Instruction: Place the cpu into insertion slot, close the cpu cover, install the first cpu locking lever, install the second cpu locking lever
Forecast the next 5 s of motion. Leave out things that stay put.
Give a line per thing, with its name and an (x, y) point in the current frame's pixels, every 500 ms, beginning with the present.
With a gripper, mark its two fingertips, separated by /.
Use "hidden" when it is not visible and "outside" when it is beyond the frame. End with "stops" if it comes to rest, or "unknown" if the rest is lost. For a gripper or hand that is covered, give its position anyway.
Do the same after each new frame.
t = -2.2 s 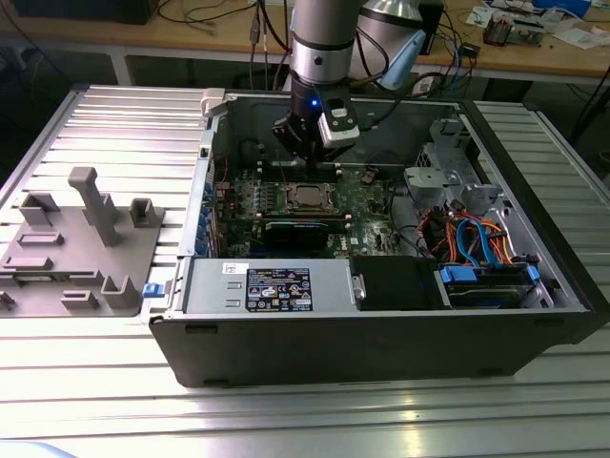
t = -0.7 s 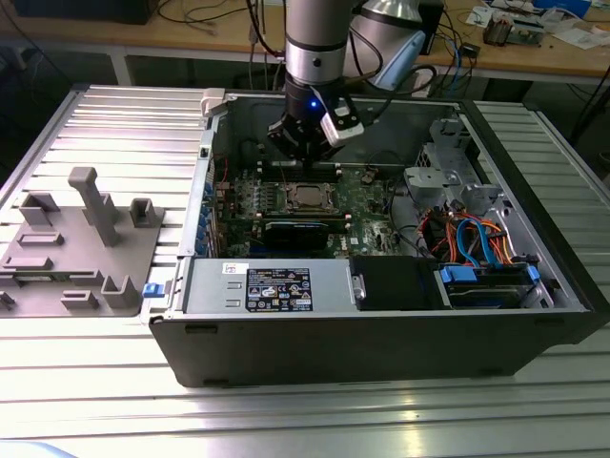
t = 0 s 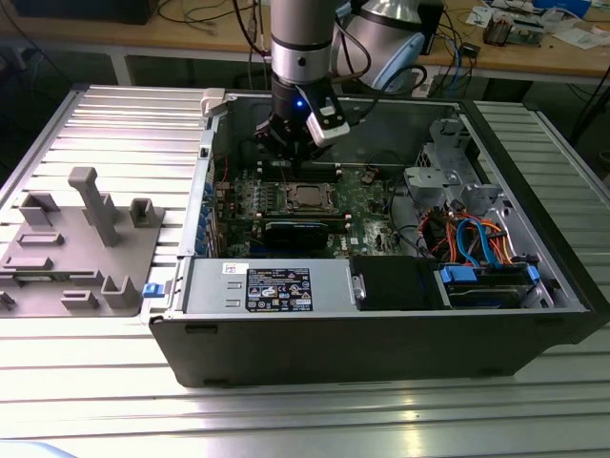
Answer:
gripper: (296, 176)/(295, 176) (290, 176)/(289, 176) (280, 176)/(280, 176) (273, 175)/(272, 175) (272, 172)/(271, 172) (271, 168)/(270, 168) (270, 163)/(270, 163) (270, 161)/(270, 161) (270, 158)/(270, 158) (274, 158)/(274, 158) (284, 159)/(284, 159)

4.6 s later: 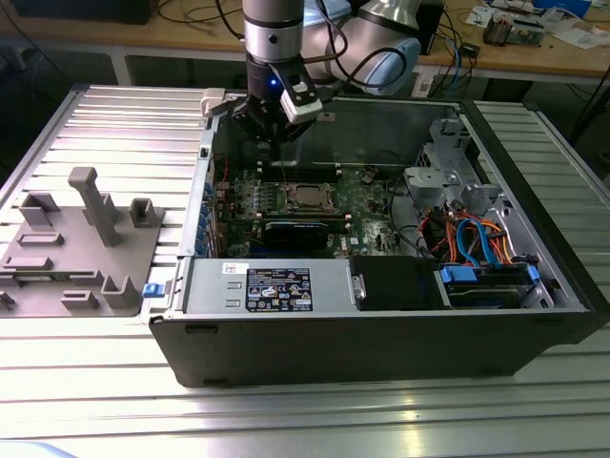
metal cpu locking lever: (284, 173) (291, 174) (297, 174) (304, 175) stops
gripper: (275, 158)/(275, 158) (286, 159)/(286, 159) (292, 159)/(291, 159) (292, 161)/(292, 161) (294, 162)/(293, 162) (294, 162)/(294, 162) (294, 162)/(294, 162) (296, 163)/(295, 163) (296, 164)/(296, 164) stops

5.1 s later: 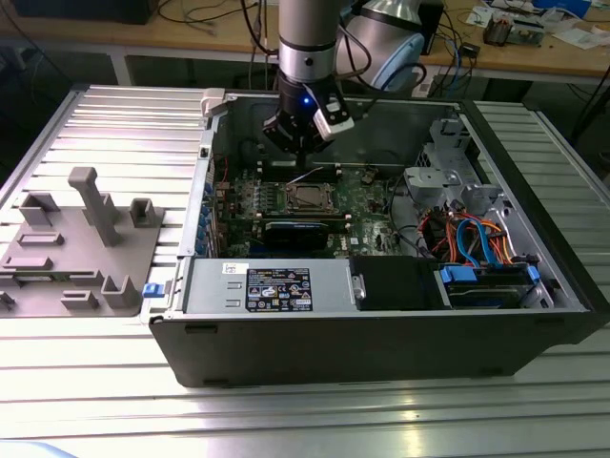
gripper: (300, 168)/(300, 168) (302, 169)/(302, 169) (305, 170)/(304, 170) (306, 170)/(306, 170) (308, 171)/(308, 171) (310, 172)/(310, 172) (313, 173)/(313, 173) (315, 175)/(315, 175) stops

